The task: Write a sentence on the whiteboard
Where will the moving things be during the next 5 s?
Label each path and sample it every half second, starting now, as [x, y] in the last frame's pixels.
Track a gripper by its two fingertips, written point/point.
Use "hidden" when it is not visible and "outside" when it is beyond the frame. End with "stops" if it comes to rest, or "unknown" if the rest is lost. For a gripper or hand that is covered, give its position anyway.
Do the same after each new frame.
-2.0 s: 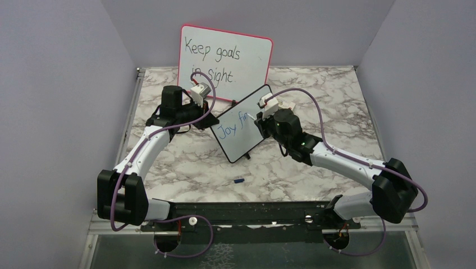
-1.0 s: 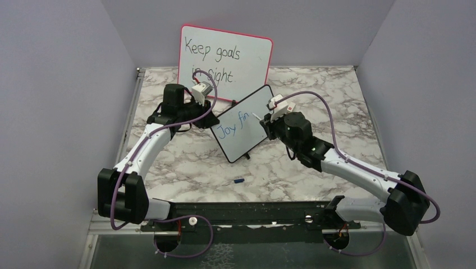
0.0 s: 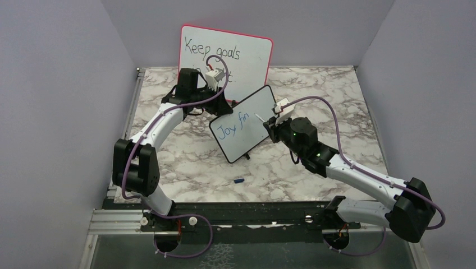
white marker pen: [266, 123] [266, 123] [266, 122] [263, 125] [259, 123] [258, 123] stops
robot's right gripper: [265, 122]/[267, 121] [265, 122]/[268, 121] [266, 121]/[268, 120] [264, 124]/[266, 123] [259, 124]/[261, 122] [257, 123]/[259, 122] stops

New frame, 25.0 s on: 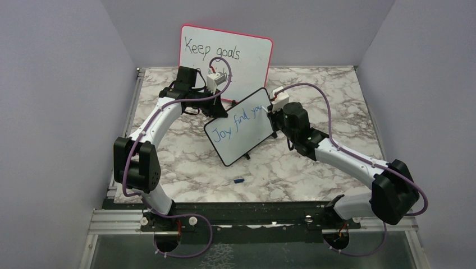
white marker pen: [270, 115] [270, 114] [269, 113] [269, 113] [270, 115] [271, 116] [274, 117] [270, 121] [266, 129] [261, 137] [258, 142]
robot's left gripper: [227, 115]/[227, 115] [227, 115]/[227, 115] [227, 115]/[227, 115] [227, 115]/[227, 115] [227, 115]/[227, 115] [227, 115]/[227, 115] [226, 113]/[228, 115] [214, 112]/[219, 115] [215, 119]/[219, 121] [220, 122]/[220, 122] [220, 123]/[220, 123]
robot's right gripper: [269, 113]/[271, 112] [269, 112]/[271, 111] [268, 111]/[270, 110] [268, 112]/[270, 111] [269, 115]/[271, 114] [271, 113]/[273, 112] [273, 113]/[275, 112] [269, 120]/[271, 119] [264, 128]/[266, 127] [260, 136]/[262, 134] [257, 143]/[258, 141]

